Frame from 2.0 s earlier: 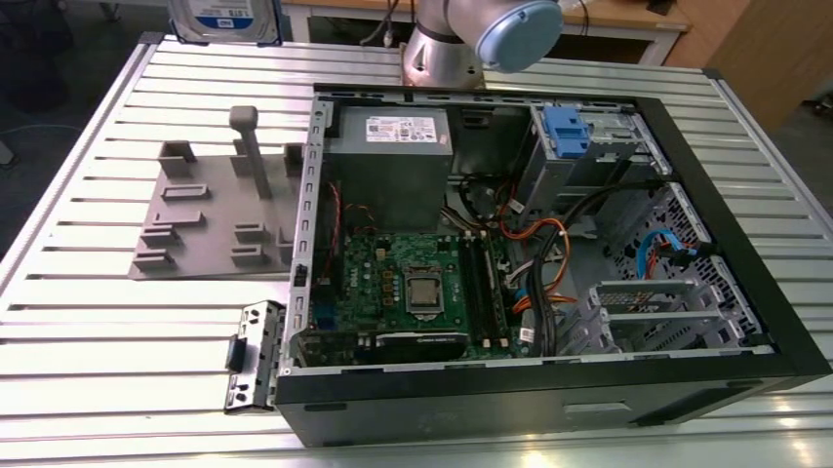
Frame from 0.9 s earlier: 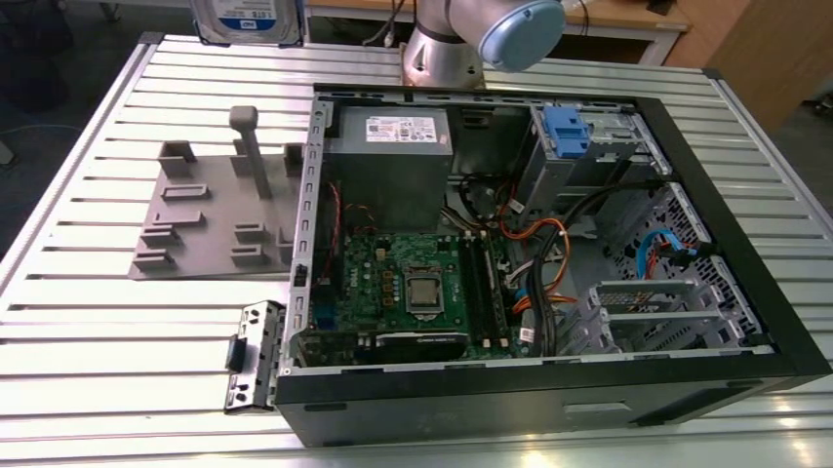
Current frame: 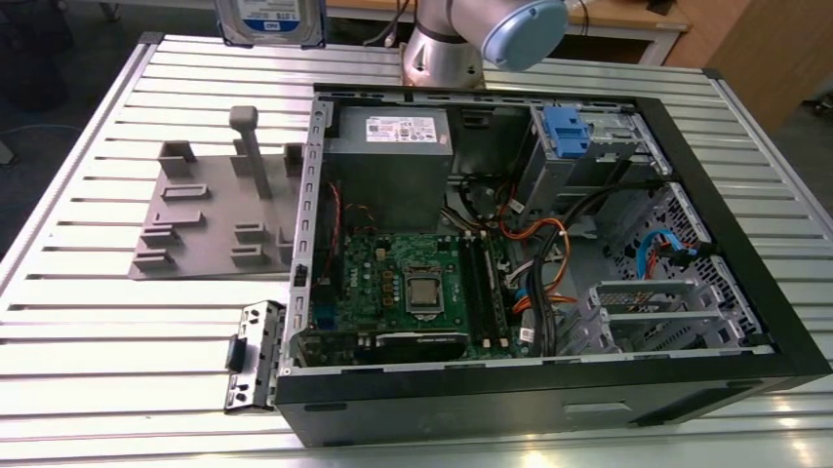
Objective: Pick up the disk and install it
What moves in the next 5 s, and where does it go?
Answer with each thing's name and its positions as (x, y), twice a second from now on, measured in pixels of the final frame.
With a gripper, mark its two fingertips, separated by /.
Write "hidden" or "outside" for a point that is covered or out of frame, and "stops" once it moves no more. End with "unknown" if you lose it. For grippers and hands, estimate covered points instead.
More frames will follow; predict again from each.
hard disk in blue caddy: (269, 14) (280, 14) (292, 14) (301, 15) (308, 15) (315, 16) (322, 16) (328, 16) (336, 16) (341, 17) (347, 17)

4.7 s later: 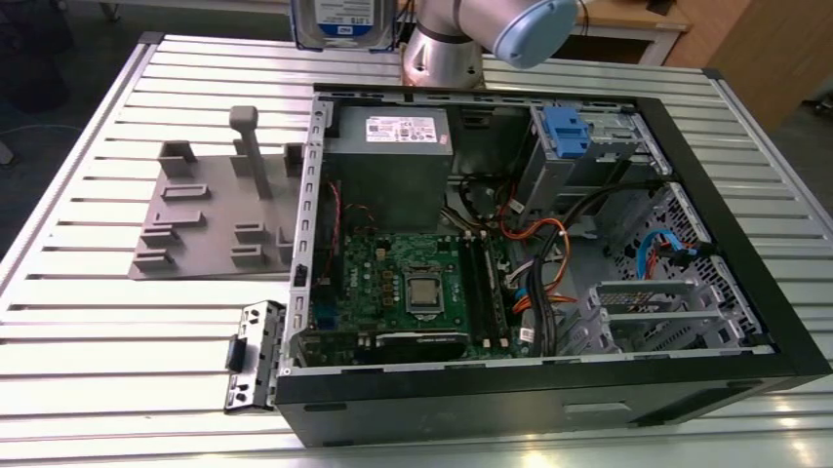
hard disk in blue caddy: (344, 17) (349, 17) (354, 17) (359, 17) (363, 17) (367, 17) (371, 18) (375, 18) (379, 18) (383, 18) (389, 18)

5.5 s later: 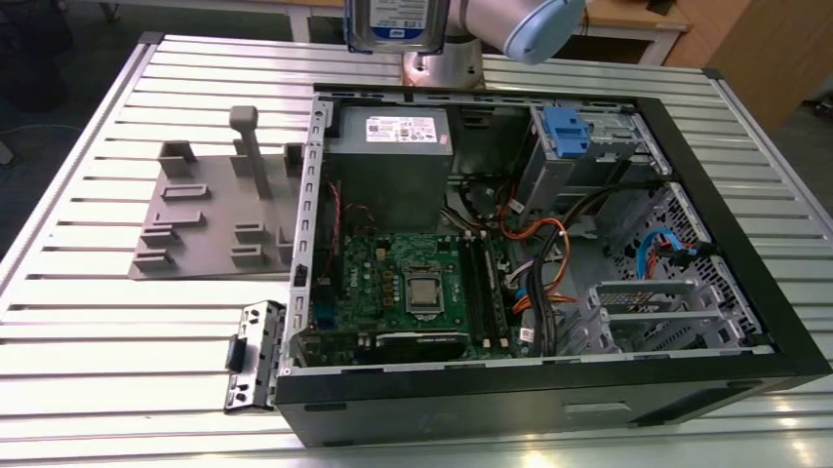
hard disk in blue caddy: (397, 18) (400, 19) (402, 20) (402, 22) (403, 24) (404, 26) (404, 27) (404, 29) stops

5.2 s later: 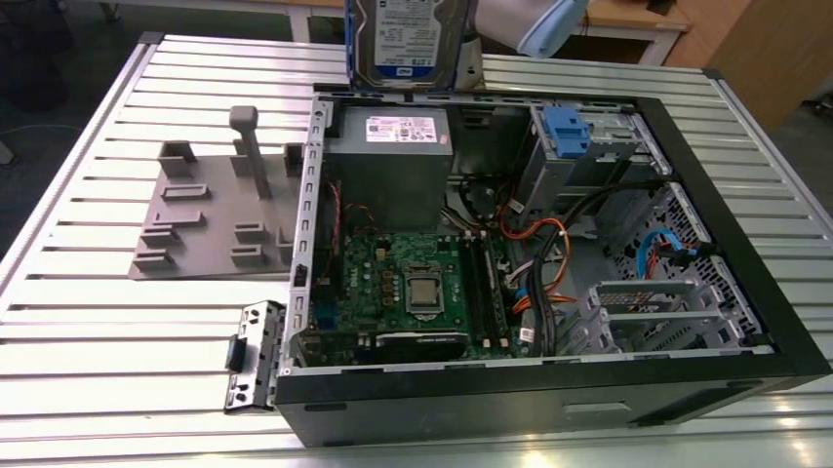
hard disk in blue caddy: (407, 34) (408, 36) (409, 38) (410, 39) (410, 41) (410, 43) (411, 44) (411, 45) stops
gripper: outside outside outside outside/(395, 0) outside/(395, 3) outside/(396, 7) outside/(396, 10) outside/(396, 13) outside/(397, 16) stops

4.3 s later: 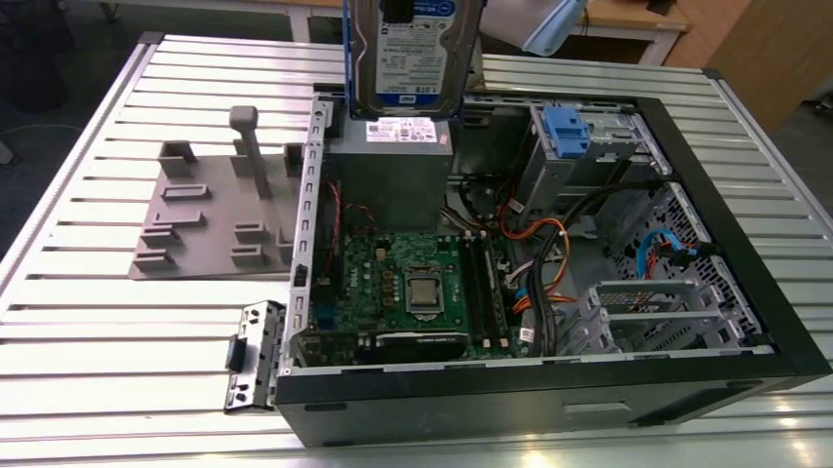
hard disk in blue caddy: (413, 48) (413, 50) (413, 51) (414, 53) (414, 55) (414, 57) (415, 58) (415, 60) stops
gripper: (394, 0)/(397, 18) (395, 2)/(397, 20) (395, 5)/(397, 23) (395, 7)/(398, 25) (395, 9)/(398, 27) (396, 11)/(398, 29) (396, 14)/(399, 33) (397, 17)/(399, 36) (397, 19)/(399, 39) stops

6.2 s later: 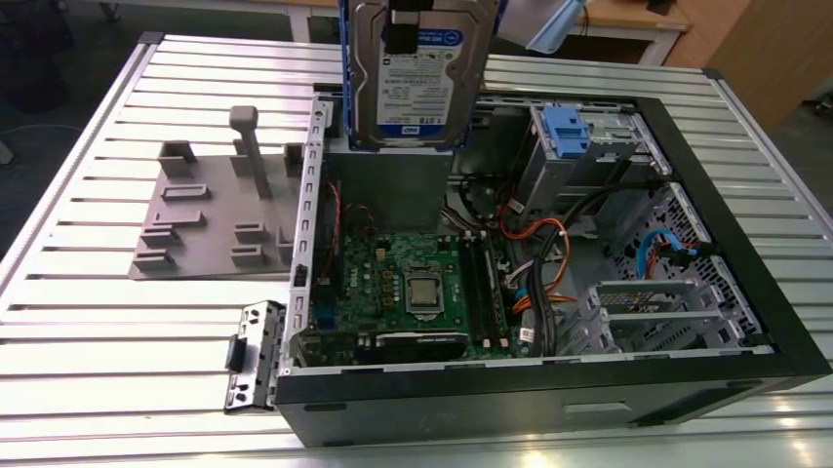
gripper: (397, 28)/(400, 49) (398, 30)/(400, 51) (398, 32)/(400, 53) (398, 34)/(401, 55) (398, 35)/(401, 57) (398, 37)/(401, 59) (399, 39)/(402, 60) (399, 40)/(402, 62) stops

